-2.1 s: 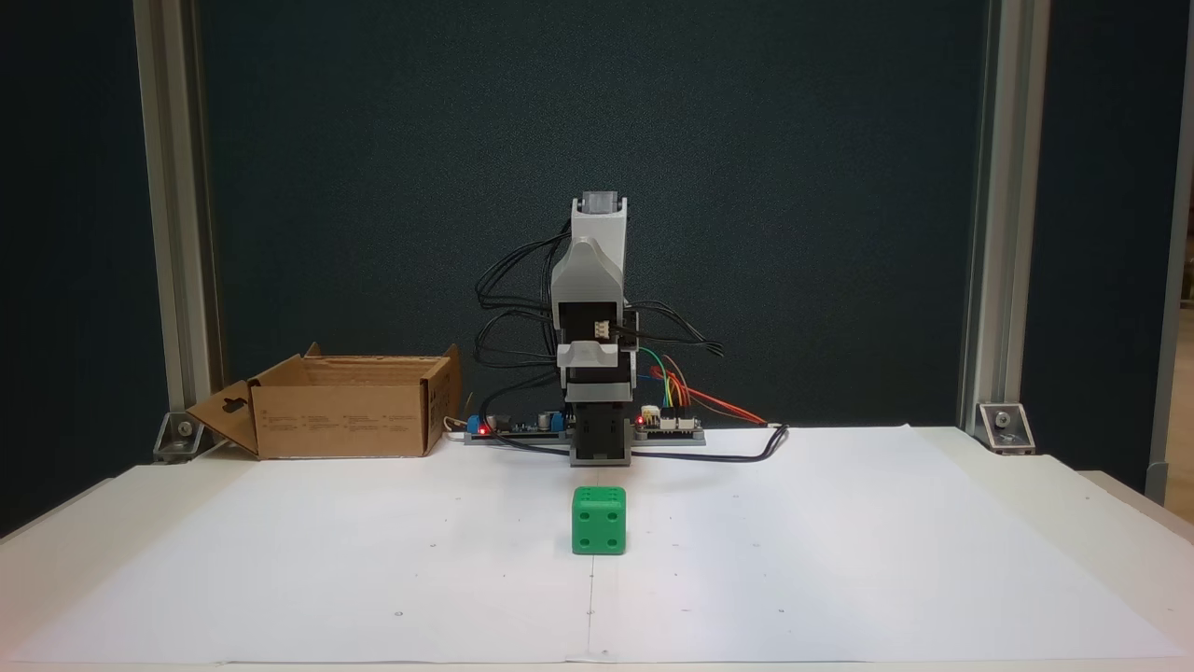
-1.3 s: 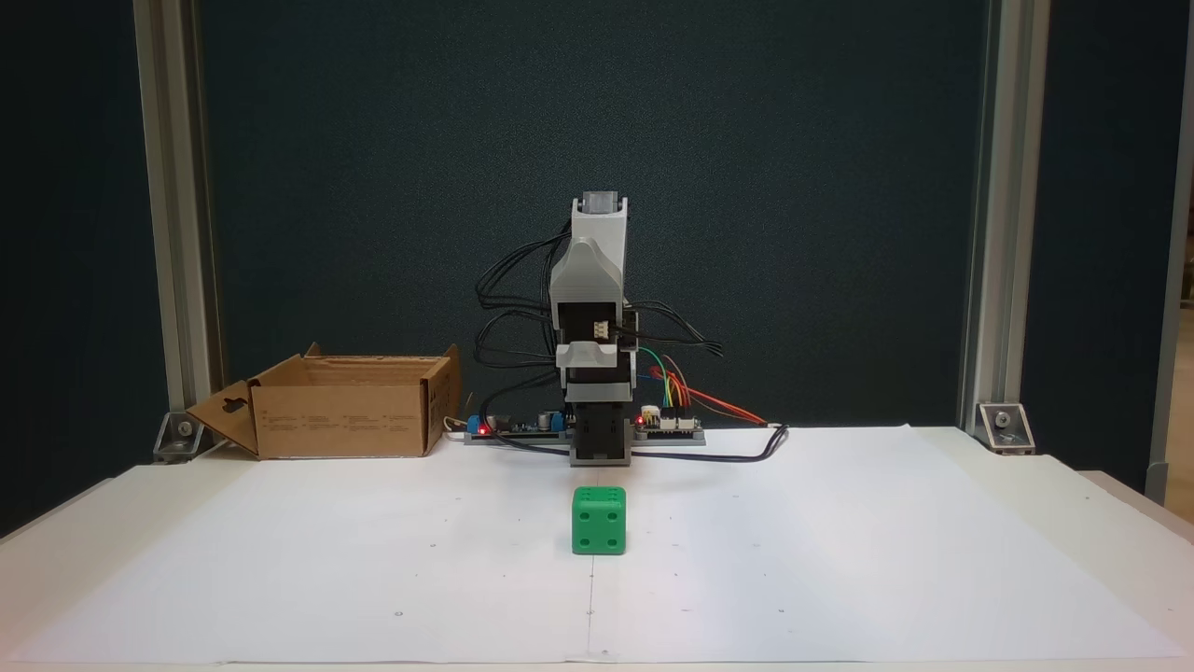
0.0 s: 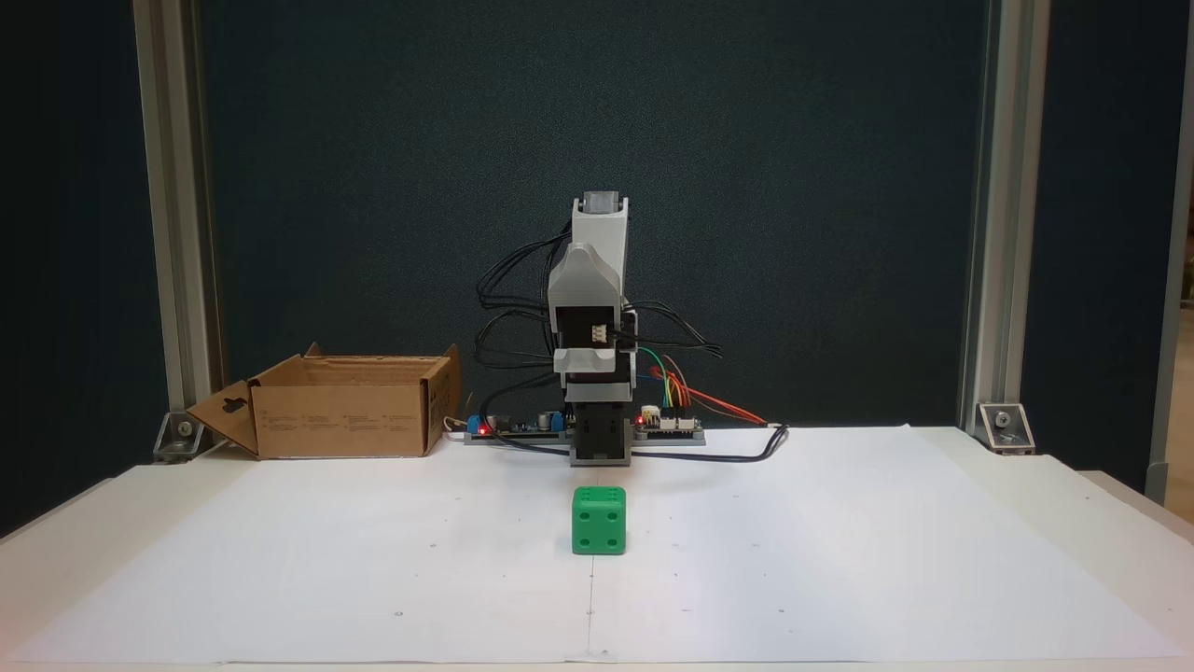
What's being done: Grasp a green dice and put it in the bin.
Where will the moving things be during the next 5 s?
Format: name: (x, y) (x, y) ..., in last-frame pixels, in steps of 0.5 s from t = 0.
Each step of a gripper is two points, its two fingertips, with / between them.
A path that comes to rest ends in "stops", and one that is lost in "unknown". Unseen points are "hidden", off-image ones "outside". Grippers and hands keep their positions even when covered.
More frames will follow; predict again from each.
gripper: (580, 274)/(588, 352) (573, 281)/(583, 363) (575, 304)/(588, 369) (599, 411)/(612, 412) (597, 444)/(612, 436) (582, 463)/(602, 450) (583, 477)/(602, 460) (596, 495)/(611, 473) (604, 507)/(616, 482) (602, 528)/(615, 500) (593, 544)/(609, 513)

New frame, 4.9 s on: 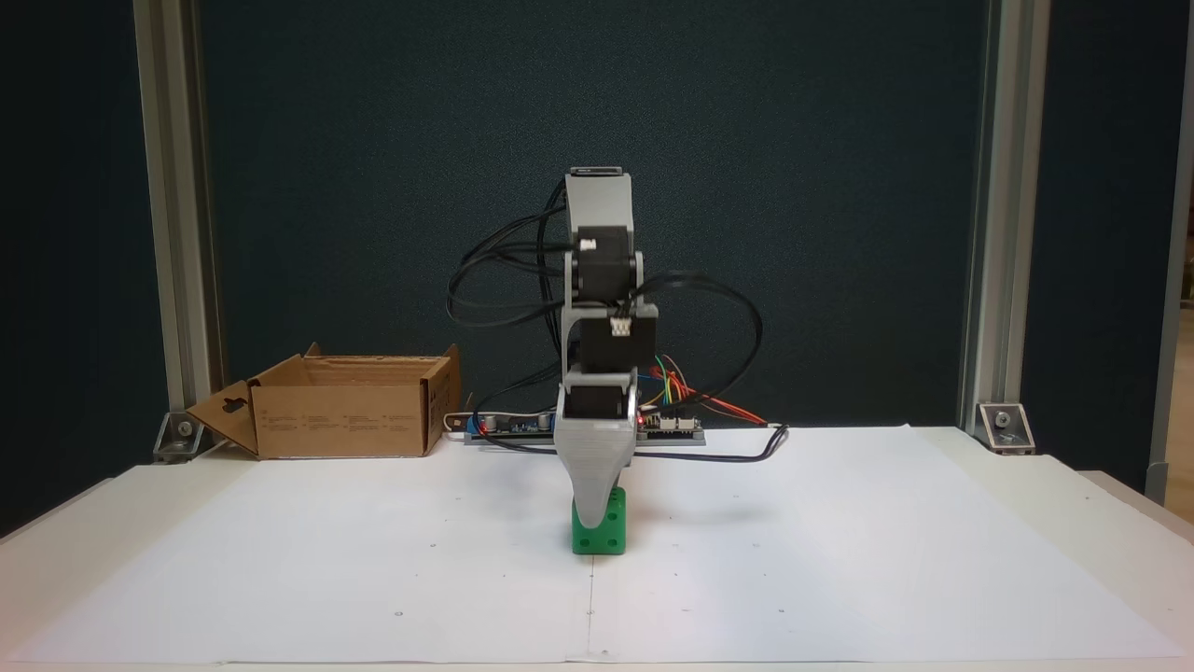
green dice: (599, 521) (599, 521) (599, 521) (597, 519) (595, 476) (545, 321) (433, 298) (374, 333) hidden hidden hidden
gripper: (594, 541)/(610, 511) (591, 562)/(607, 528) (592, 564)/(607, 532) (596, 560)/(604, 544) (595, 529)/(602, 513) (542, 361)/(558, 356) (363, 313)/(399, 318) (358, 349)/(388, 351) (321, 379)/(370, 382) (226, 277)/(293, 310) (430, 226)/(478, 283)

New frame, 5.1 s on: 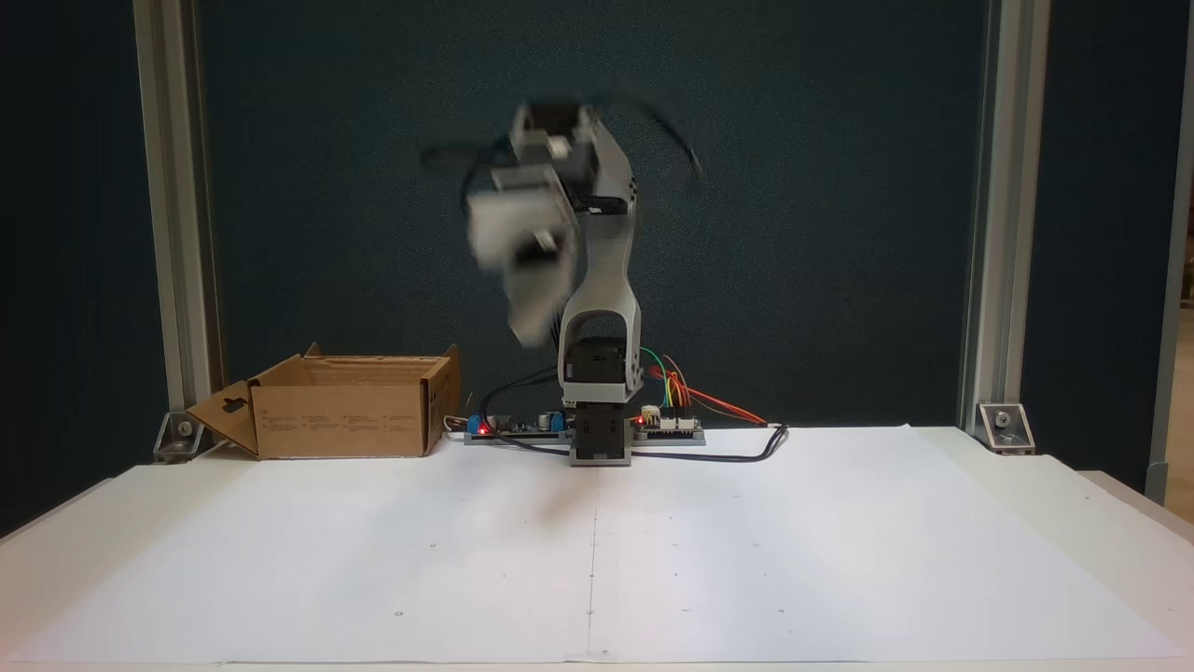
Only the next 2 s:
gripper: (482, 273)/(520, 324) (533, 346)/(557, 403) (552, 293)/(568, 370) (581, 331)/(595, 405) (580, 379)/(593, 445)

